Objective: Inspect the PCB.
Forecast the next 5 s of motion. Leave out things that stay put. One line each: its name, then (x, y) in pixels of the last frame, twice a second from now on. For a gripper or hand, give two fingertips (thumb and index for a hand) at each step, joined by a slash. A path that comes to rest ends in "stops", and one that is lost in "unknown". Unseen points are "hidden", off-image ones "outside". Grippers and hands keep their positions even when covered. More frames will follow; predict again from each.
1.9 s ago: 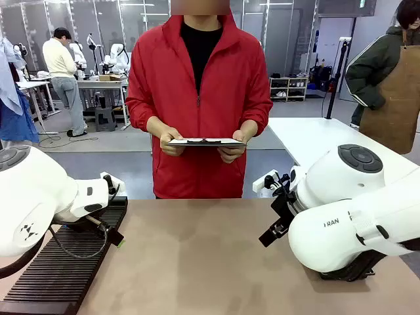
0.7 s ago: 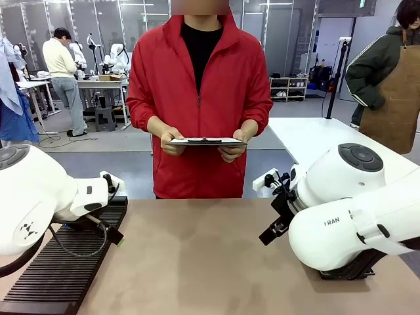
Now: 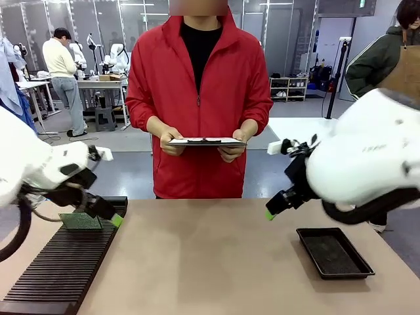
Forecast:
robot's left gripper: (118, 223)/(98, 214) (58, 200)/(52, 204) outside outside outside outside outside (23, 206)/(13, 188) (34, 220)/(27, 199) (33, 219)/(26, 198) (31, 217)/(35, 192)
robot's right gripper: (292, 206)/(268, 215) (331, 207)/(318, 197) (393, 223)/(397, 200) outside outside stops

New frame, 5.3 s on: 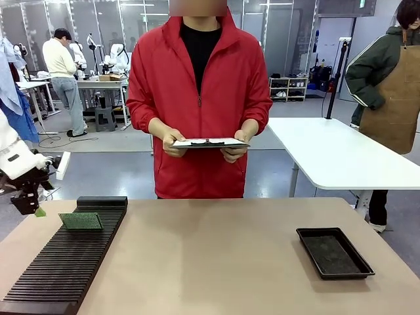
green circuit board: (81, 221) (81, 221) (81, 221) (81, 221) (81, 221) (80, 220) (79, 215) (86, 209) (93, 203) (100, 196) (117, 189)
robot's left gripper: (41, 214)/(51, 189) (52, 221)/(65, 197) (59, 226)/(71, 204) (67, 225)/(71, 216) (68, 221)/(69, 221) (68, 223)/(68, 222) (63, 213)/(63, 213) (73, 213)/(73, 213) (91, 216)/(91, 216) (90, 212)/(90, 212) (115, 203)/(115, 203)

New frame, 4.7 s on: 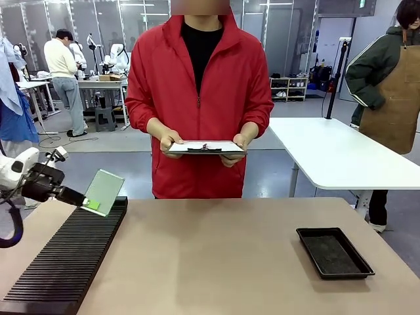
green circuit board: (102, 193) (126, 186) (133, 185) (135, 189) stops
clipboard with paper: (206, 148) (207, 148) (208, 148) (209, 147) (208, 146) (211, 144) (219, 140) (222, 139) (217, 139) (212, 140) (210, 142)
hand on the left: (182, 143)/(183, 154) (183, 143)/(184, 155) (184, 143)/(185, 155) (186, 142)/(186, 154) (184, 141)/(184, 153) (176, 143)/(181, 153) (158, 150)/(174, 155) (145, 158)/(165, 159) (141, 166)/(156, 168) (136, 175)/(146, 178) (134, 180)/(140, 183)
hand on the right: (236, 142)/(222, 155) (238, 142)/(224, 156) (238, 142)/(224, 155) (238, 141)/(225, 154) (234, 139)/(226, 153) (234, 137)/(229, 151) (239, 136)/(236, 147) (240, 134)/(238, 144) (234, 134)/(232, 144) (227, 133)/(227, 144) (225, 134)/(225, 145)
robot's left gripper: (99, 207)/(100, 207) (124, 197)/(124, 198) (133, 196)/(133, 196) stops

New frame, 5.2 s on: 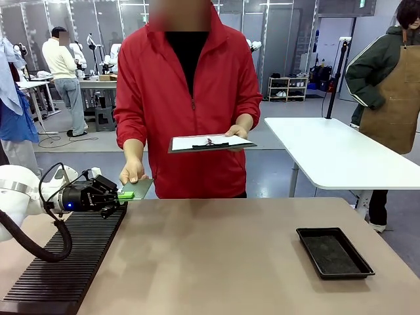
green circuit board: (135, 189) (138, 182) (153, 151) (194, 101) (208, 98) (209, 97) (212, 98) (218, 98) (219, 95) (223, 97) (226, 100)
clipboard with paper: (210, 143) (210, 148) (214, 154) (210, 152) (208, 146) (210, 146) (213, 148) (214, 149) (213, 149) (217, 149) (220, 150)
hand on the left: (134, 180)/(140, 183) (136, 173)/(140, 177) (152, 144)/(141, 154) (182, 96)/(186, 102) (195, 93)/(196, 99) (196, 93)/(197, 99) (199, 93)/(199, 99) (203, 98)/(208, 101) (207, 96)/(209, 91) (211, 99)/(213, 93) (215, 101)/(218, 95)
hand on the right: (226, 135)/(227, 147) (228, 138)/(232, 149) (233, 143)/(238, 153) (231, 142)/(237, 152) (230, 140)/(237, 150) (232, 140)/(238, 150) (234, 140)/(240, 151) (234, 141)/(241, 151) (234, 141)/(241, 152) (236, 141)/(243, 151) (239, 141)/(245, 151)
robot's left gripper: (133, 197)/(134, 198) (130, 189)/(134, 207) (128, 187)/(133, 209) (126, 185)/(131, 211) (126, 185)/(131, 211) (126, 185)/(131, 211) (113, 186)/(120, 213) (39, 212)/(50, 244) outside outside outside

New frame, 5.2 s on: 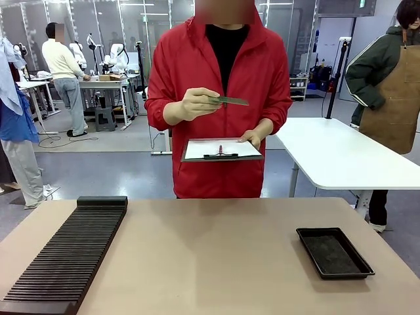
green circuit board: (228, 100) (249, 102) (247, 122) (237, 154) (237, 154) (238, 153) stops
clipboard with paper: (221, 150) (225, 152) (224, 152) (220, 151) (222, 153) (225, 153) (228, 151) (230, 150) stops
hand on the left: (217, 102)/(219, 95) (232, 96)/(238, 97) (232, 116)/(234, 124) (226, 145)/(228, 156) (228, 145)/(227, 156) (230, 146)/(229, 160) (231, 147)/(229, 163) (232, 147)/(230, 164) stops
hand on the right: (240, 140)/(246, 150) (243, 142)/(250, 152) (241, 143)/(249, 151) (236, 142)/(244, 150) (239, 144)/(247, 152) (242, 144)/(251, 153) (246, 143)/(254, 152) stops
robot's right gripper: outside outside outside outside outside outside (354, 188)/(368, 150) (309, 177)/(316, 135) (275, 176)/(277, 135) (246, 178)/(246, 137) (237, 174)/(237, 145)

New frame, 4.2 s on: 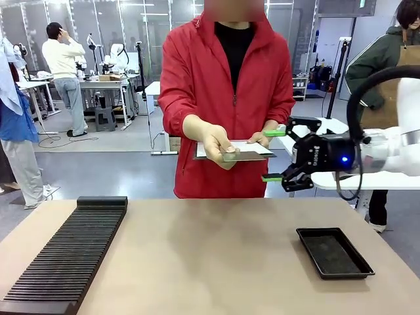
clipboard with paper: (232, 150) (231, 150) (231, 150) (229, 149) (228, 149) (226, 150) (225, 150) (221, 153) (216, 156) stops
hand on the left: (234, 150)/(232, 166) (232, 150)/(230, 166) (230, 150)/(228, 167) (229, 150)/(227, 167) (229, 146)/(225, 164) (230, 146)/(225, 164) (230, 146)/(225, 165) (229, 141)/(225, 166) (221, 137)/(224, 170) (209, 135)/(219, 171) (198, 125)/(214, 158)
hand on the right: (249, 142)/(257, 151) (248, 141)/(256, 151) (248, 141)/(256, 151) (246, 141)/(254, 151) (244, 141)/(252, 150) (243, 142)/(251, 150) (241, 142)/(248, 151) (238, 144)/(245, 152) (232, 145)/(240, 154) (227, 144)/(236, 154) (232, 144)/(240, 152)
robot's right gripper: (261, 176)/(263, 135) (242, 179)/(242, 139) (235, 171)/(235, 150) (233, 160)/(233, 159) stops

